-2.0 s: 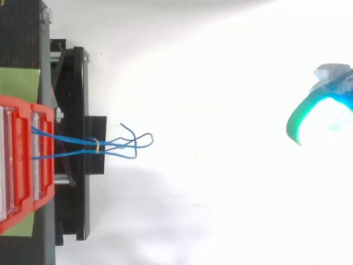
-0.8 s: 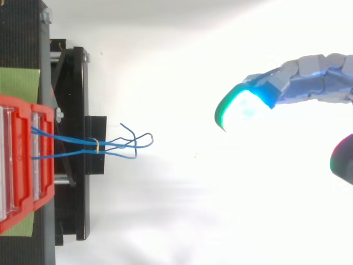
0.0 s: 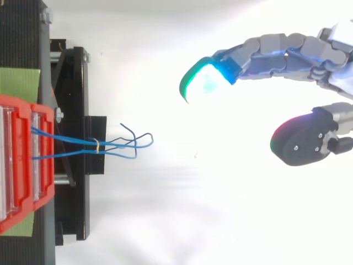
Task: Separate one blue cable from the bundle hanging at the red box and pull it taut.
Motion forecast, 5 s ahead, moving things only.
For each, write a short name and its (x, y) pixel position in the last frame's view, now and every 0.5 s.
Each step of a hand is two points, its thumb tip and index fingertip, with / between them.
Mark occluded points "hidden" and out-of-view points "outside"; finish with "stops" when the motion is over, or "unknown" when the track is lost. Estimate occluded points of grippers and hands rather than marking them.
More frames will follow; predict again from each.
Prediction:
blue cable: (99, 144) (99, 144) (99, 144) (99, 144) (99, 144) (99, 144) (99, 144) (105, 141) (113, 137) (105, 133) (106, 129)
blue cable: (89, 143) (89, 143) (89, 143) (89, 143) (89, 143) (89, 143) (89, 143) (95, 143) (104, 140) (98, 135) (99, 131)
blue cable: (96, 152) (96, 152) (96, 152) (96, 152) (96, 152) (96, 152) (96, 152) (102, 146) (109, 144) (102, 140) (103, 140)
robot hand: (271, 145)/(189, 101) (253, 144)/(178, 103) (204, 140)/(144, 104) (162, 152)/(115, 123) (128, 166)/(93, 147) (124, 174)/(88, 158) (124, 173)/(87, 161) (123, 180)/(95, 167) (119, 178)/(105, 169) (119, 168)/(105, 162) (117, 153)/(105, 156)

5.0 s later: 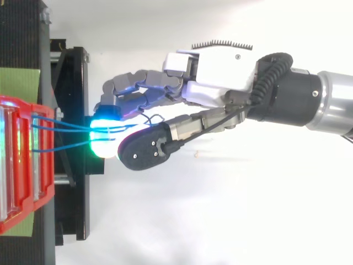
blue cable: (106, 129) (109, 119) (113, 118) (116, 122) (115, 127) (118, 124) (126, 115) (131, 108) (131, 100) (128, 101) (130, 110)
blue cable: (99, 131) (99, 122) (102, 123) (103, 128) (102, 137) (100, 145) (96, 149) (93, 152) stops
blue cable: (103, 140) (104, 140) (106, 140) (107, 139) (108, 139) (105, 144) (100, 149) (96, 153) stops
robot hand: (117, 153)/(105, 156) (115, 138)/(111, 147) (115, 130)/(116, 148) (112, 122)/(118, 150) (113, 135)/(118, 151) (120, 140)/(122, 150) (133, 133)/(130, 144) (135, 111)/(137, 137) (133, 107)/(137, 127) (129, 93)/(136, 127) (131, 110)/(135, 129)

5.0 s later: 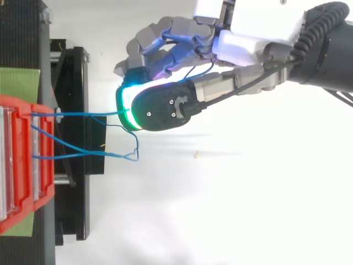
blue cable: (130, 110) (129, 103) (128, 114) (126, 130) (123, 143) (124, 144) (129, 149) (134, 154) (139, 158) stops
robot hand: (131, 110)/(135, 129) (130, 99)/(137, 130) (127, 111)/(136, 133) (128, 129)/(133, 139) (127, 144)/(130, 147) (127, 145)/(132, 148) (139, 151)/(144, 151) (150, 156)/(156, 154) (161, 162)/(168, 157) stops

